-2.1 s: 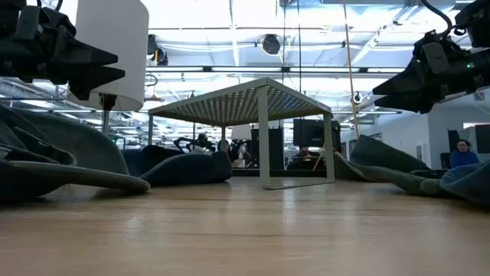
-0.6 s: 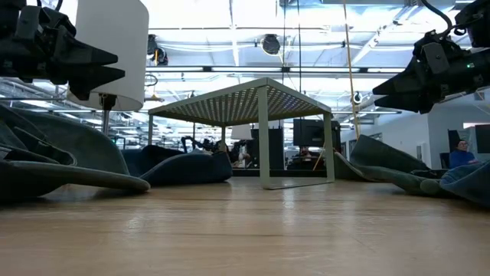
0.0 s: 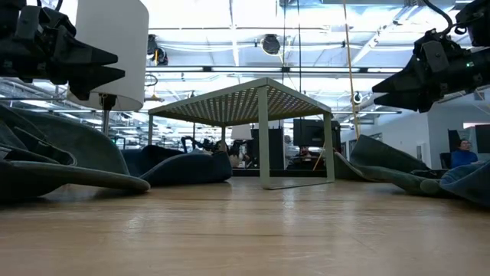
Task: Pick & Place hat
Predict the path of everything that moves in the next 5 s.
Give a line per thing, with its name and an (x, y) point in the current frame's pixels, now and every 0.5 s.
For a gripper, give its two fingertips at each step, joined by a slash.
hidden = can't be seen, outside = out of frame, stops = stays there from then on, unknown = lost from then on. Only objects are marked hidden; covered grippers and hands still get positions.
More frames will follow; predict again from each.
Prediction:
dark green baseball cap: (355, 165) (355, 165) (355, 165) (355, 165) (355, 165) (355, 165) (355, 165) (352, 157) (339, 119) (325, 80) (310, 40)
robot's right gripper: (372, 90)/(374, 102) (370, 76)/(371, 91) (353, 54)/(364, 70) (331, 37)/(352, 51) (329, 70)/(353, 75) (325, 110)/(349, 111) (328, 149)/(353, 151) (335, 164)/(358, 165) (357, 162)/(358, 162) (348, 116)/(348, 116) (324, 22)/(324, 22)

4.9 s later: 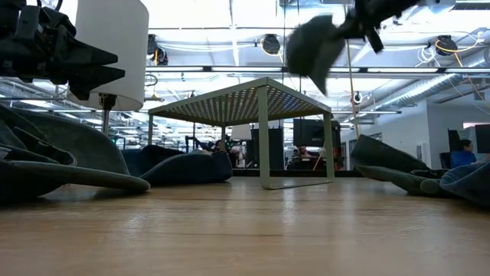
dark green baseball cap: (314, 49) (292, 3) (278, 3) hidden hidden hidden hidden hidden hidden hidden hidden
robot's left gripper: (125, 73)/(118, 60) (125, 73)/(118, 60) (126, 69)/(118, 53) (117, 2)/outside outside outside outside outside outside outside outside
robot's right gripper: (327, 40)/(327, 40) outside outside outside outside outside outside outside outside outside outside

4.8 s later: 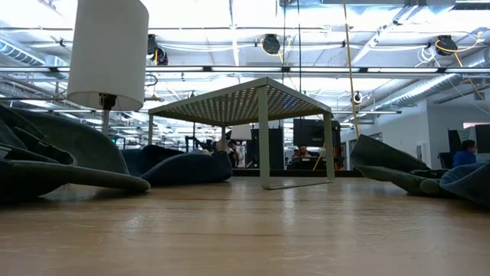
dark green baseball cap: hidden hidden hidden hidden hidden hidden (241, 35) (218, 54) (211, 67) (210, 76) (209, 81)
robot's right gripper: outside outside outside outside outside outside outside (209, 6)/(210, 7) (203, 33)/(204, 34) (207, 49)/(209, 50) (211, 61)/(212, 63)

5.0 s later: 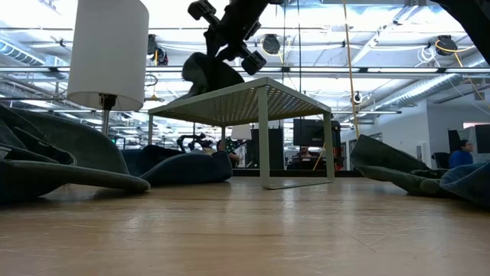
dark green baseball cap: (209, 81) (194, 89) (165, 103) (159, 127) stops
robot's left gripper: outside outside outside outside outside outside outside outside (187, 56)/(207, 51) (180, 87)/(200, 86) (173, 94)/(192, 94)
robot's right gripper: (211, 61)/(212, 63) (212, 58)/(223, 67) (217, 75)/(218, 76) (200, 64)/(205, 69) (196, 63)/(206, 75) (196, 77)/(203, 85) (202, 71)/(210, 79) (236, 16)/(241, 25) outside outside outside

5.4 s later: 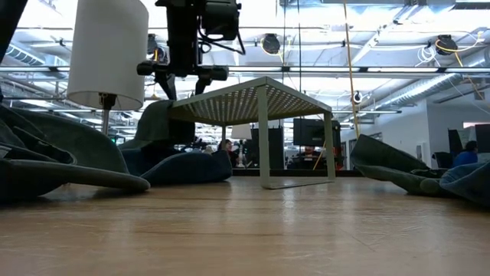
dark green baseball cap: (159, 127) (163, 127) (161, 119) (156, 106) (158, 95) (184, 82) (209, 70) (221, 68) (224, 74) (224, 78) (224, 83)
robot's left gripper: (176, 107)/(196, 108) (184, 109)/(187, 109) (170, 88)/(171, 88) (151, 65)/(152, 65) (149, 51)/(149, 51) (179, 11)/(179, 11) (208, 18)/(208, 18) (222, 34)/(222, 35) (226, 43)/(226, 43) (230, 46)/(232, 47) (232, 48)/(239, 49)

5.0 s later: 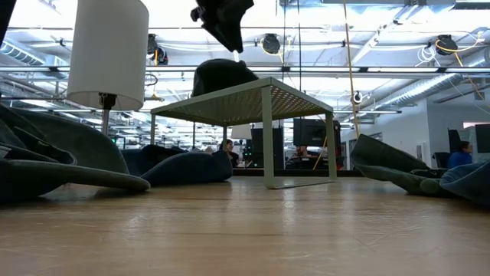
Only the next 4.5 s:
dark green baseball cap: (402, 169) (402, 169) (402, 169) (402, 169) (402, 169) (405, 167) (416, 149) (423, 127) hidden hidden
robot's left gripper: (232, 48)/(239, 49) (236, 24)/(247, 24) outside outside outside outside outside outside outside outside
robot's right gripper: outside outside outside (401, 64)/(383, 79) (406, 140)/(385, 143) (425, 172)/(400, 178) (434, 153)/(433, 153) (430, 68)/(430, 68) outside outside

